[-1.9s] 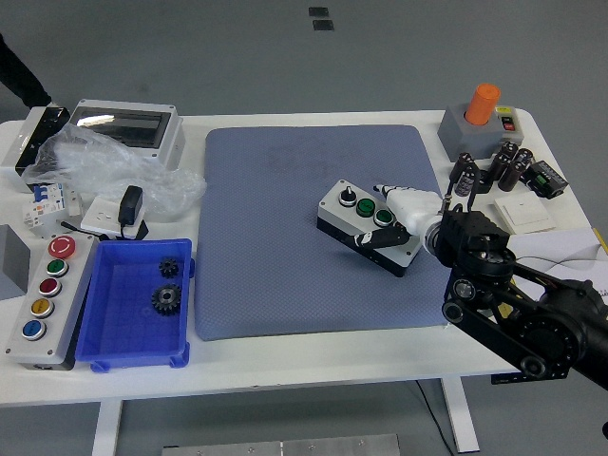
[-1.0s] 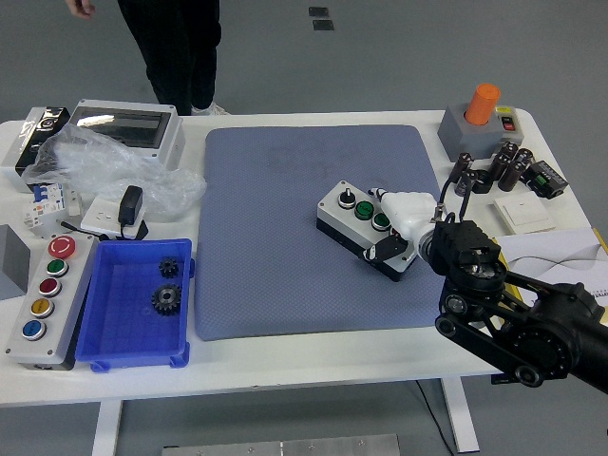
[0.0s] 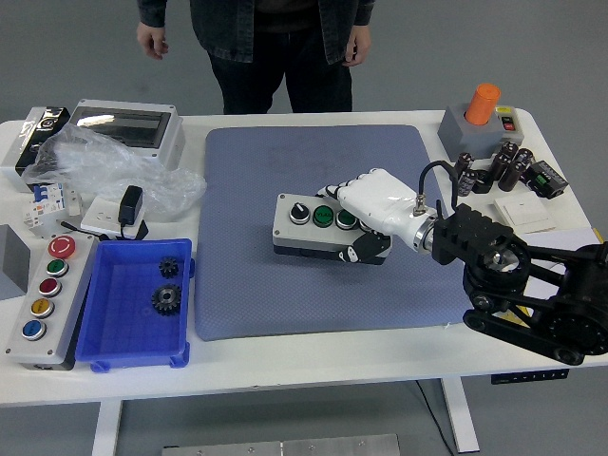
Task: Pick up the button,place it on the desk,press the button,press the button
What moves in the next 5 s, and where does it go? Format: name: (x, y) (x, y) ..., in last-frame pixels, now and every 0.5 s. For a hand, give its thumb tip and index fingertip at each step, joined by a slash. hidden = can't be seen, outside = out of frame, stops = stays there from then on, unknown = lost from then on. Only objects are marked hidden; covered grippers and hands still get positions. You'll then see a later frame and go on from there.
grey four-button control box: (332, 229) (334, 226) (337, 237) (342, 237) stops
white five-fingered robot hand: (340, 256)/(318, 195) (344, 252)/(316, 195) (346, 259)/(322, 205) (350, 259)/(328, 207) (350, 260)/(328, 208) (350, 260)/(328, 207) (350, 259)/(329, 206) (349, 260)/(325, 204) (345, 251)/(323, 188) (359, 233)/(346, 161) (379, 214)/(381, 135)
human hand on the left: (164, 51)/(160, 59) (230, 73)/(230, 79) (214, 91)/(215, 98) stops
human hand on the right: (348, 59)/(346, 66) (440, 86)/(438, 93) (382, 93)/(382, 100) (377, 90)/(375, 96) stops

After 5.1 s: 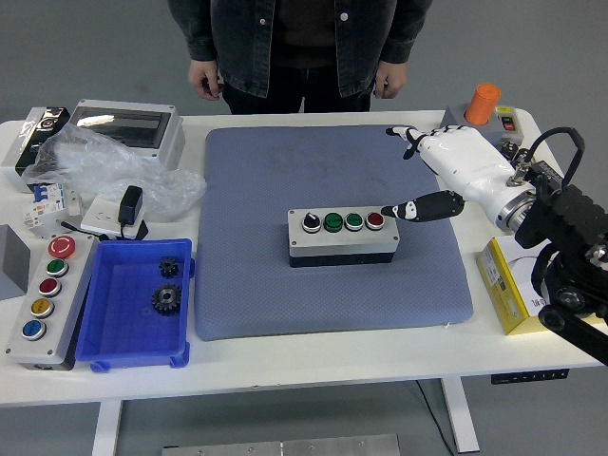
white five-fingered robot hand: (382, 211)/(387, 131) (407, 232)/(387, 185) (399, 241)/(376, 209) (396, 251)/(376, 216) (394, 253)/(374, 218) (387, 220)/(366, 184) (361, 218)/(364, 161) (347, 223)/(368, 154) (359, 196)/(380, 133) (381, 156)/(402, 101) (392, 139)/(411, 87)
human hand on the left: (216, 94)/(217, 101) (215, 94)/(216, 101) (215, 94)/(216, 100) (214, 92)/(215, 98) (200, 38)/(199, 45) outside outside outside outside outside outside
human hand on the right: (379, 93)/(377, 98) (378, 93)/(376, 98) (377, 93)/(376, 98) (376, 92)/(375, 97) (344, 97)/(349, 101) outside outside outside outside outside outside

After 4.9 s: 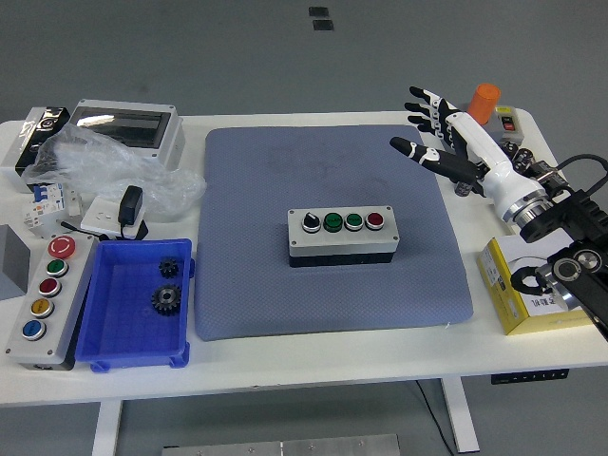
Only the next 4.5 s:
white five-fingered robot hand: (390, 142)/(409, 89) (400, 129)/(419, 78) (410, 121)/(428, 72) (424, 117)/(443, 66) (435, 116)/(454, 68) (441, 116)/(459, 70) (439, 119)/(456, 75) (439, 122)/(455, 82) (447, 125)/(457, 93) (461, 118)/(459, 94)

